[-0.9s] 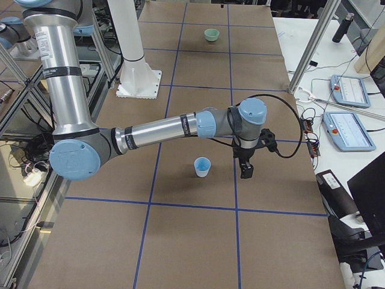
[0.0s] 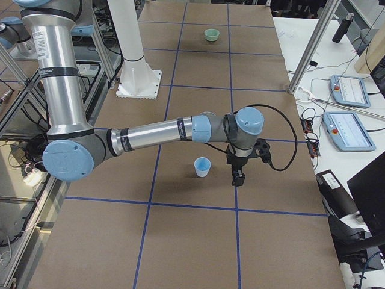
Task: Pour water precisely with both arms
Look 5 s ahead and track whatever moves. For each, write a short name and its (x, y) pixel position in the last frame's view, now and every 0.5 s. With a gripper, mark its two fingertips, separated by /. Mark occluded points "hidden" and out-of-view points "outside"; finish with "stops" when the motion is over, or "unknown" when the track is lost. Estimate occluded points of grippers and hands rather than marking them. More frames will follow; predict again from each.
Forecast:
robot's right gripper: (228, 165)/(233, 185) (226, 166)/(230, 186) (226, 164)/(231, 184) (224, 166)/(229, 186) (221, 169)/(225, 189) (216, 174)/(219, 194) (216, 175)/(218, 195) stops

